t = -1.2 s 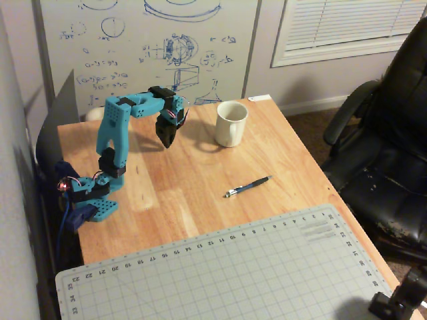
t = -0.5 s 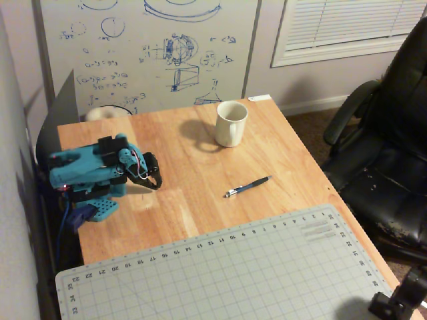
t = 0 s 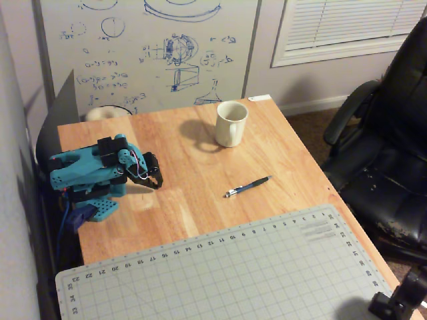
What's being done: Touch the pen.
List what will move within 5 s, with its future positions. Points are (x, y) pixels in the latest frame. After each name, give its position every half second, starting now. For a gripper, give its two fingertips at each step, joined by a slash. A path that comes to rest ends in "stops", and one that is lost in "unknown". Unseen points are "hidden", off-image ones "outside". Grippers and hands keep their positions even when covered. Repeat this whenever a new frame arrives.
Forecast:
robot gripper: (157, 189)/(160, 187) (157, 189)/(160, 187) (157, 189)/(160, 187) (160, 186)/(163, 184) (166, 177)/(169, 175) (174, 166)/(177, 163) (188, 155)/(191, 152) (215, 150)/(218, 148) (235, 159)/(238, 157) (247, 172)/(251, 170) (252, 182)/(256, 180)

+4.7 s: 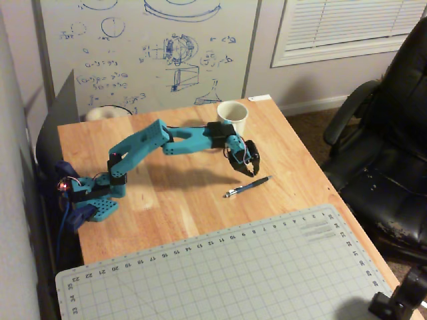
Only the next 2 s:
robot gripper: (252, 177)/(256, 175) (252, 186)/(256, 184) stops

